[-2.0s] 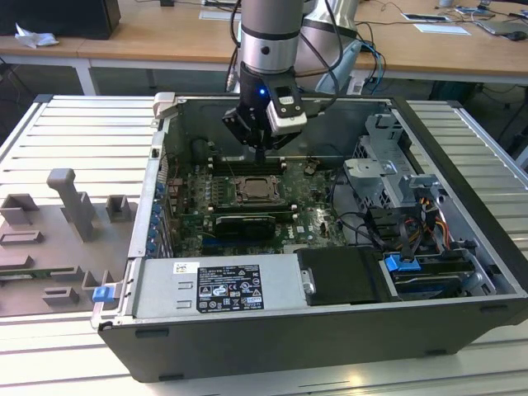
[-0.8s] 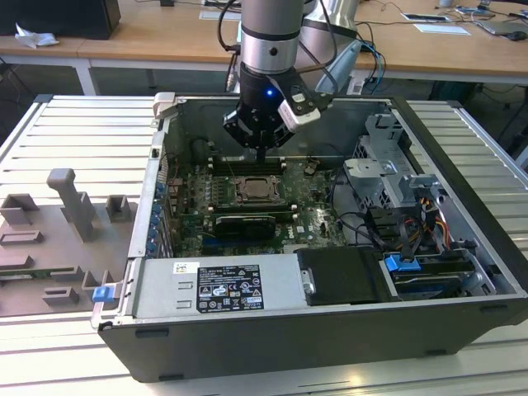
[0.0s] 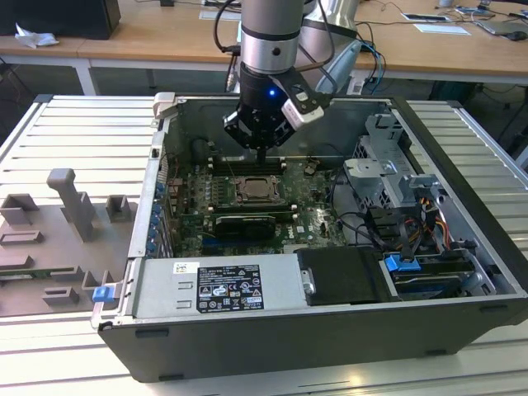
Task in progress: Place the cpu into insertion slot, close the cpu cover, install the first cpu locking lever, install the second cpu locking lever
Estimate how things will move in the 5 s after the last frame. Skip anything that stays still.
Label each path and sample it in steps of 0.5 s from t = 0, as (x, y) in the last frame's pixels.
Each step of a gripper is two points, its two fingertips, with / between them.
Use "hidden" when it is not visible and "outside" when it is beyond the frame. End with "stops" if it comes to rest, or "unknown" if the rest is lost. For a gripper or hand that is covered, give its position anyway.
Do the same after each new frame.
gripper: (261, 167)/(260, 167) (261, 167)/(260, 167) (260, 167)/(260, 167) (260, 167)/(260, 167) (260, 167)/(260, 167) (258, 167)/(258, 167) (253, 167)/(253, 167) (253, 168)/(253, 168) (248, 168)/(248, 168) (239, 169)/(239, 169) (218, 170)/(218, 170)

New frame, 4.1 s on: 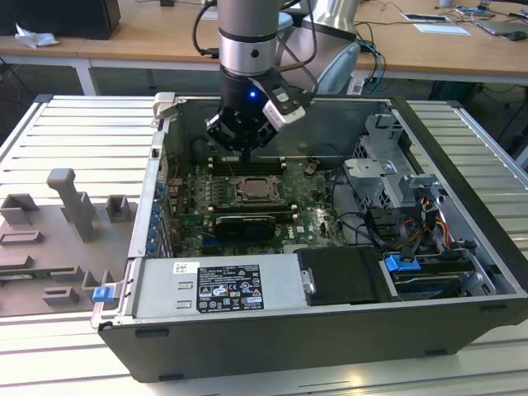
metal CPU locking lever: (231, 170) (231, 170) (231, 170) (231, 170) (231, 170) (235, 169) (241, 168) (247, 168) (251, 169) stops
gripper: (246, 168)/(246, 168) (239, 169)/(239, 169) (218, 169)/(218, 169) (216, 166)/(216, 166) (216, 163)/(216, 163) (220, 161)/(219, 161) (230, 160)/(229, 160) (242, 160)/(242, 160) (248, 160)/(248, 160) stops

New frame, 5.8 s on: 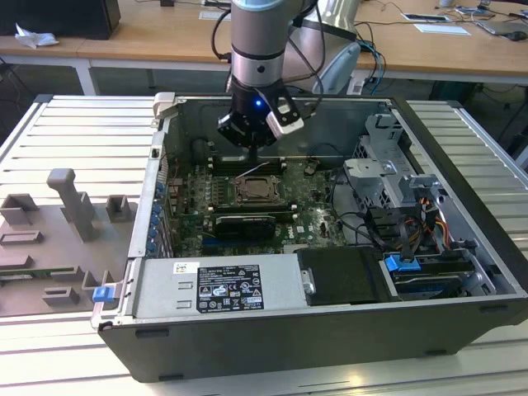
gripper: (252, 162)/(252, 162) (254, 164)/(253, 164) (257, 165)/(257, 165) (259, 167)/(259, 167) (262, 170)/(262, 170) (263, 171)/(263, 171) (263, 173)/(263, 173) stops

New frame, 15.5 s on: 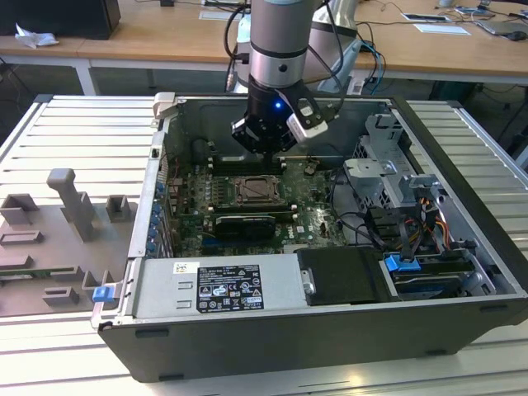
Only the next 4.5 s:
gripper: (267, 169)/(267, 169) (268, 172)/(267, 172) (268, 173)/(267, 173) (268, 173)/(268, 173) (268, 174)/(268, 174) (268, 176)/(267, 176) (268, 181)/(267, 181) (268, 187)/(268, 187) stops

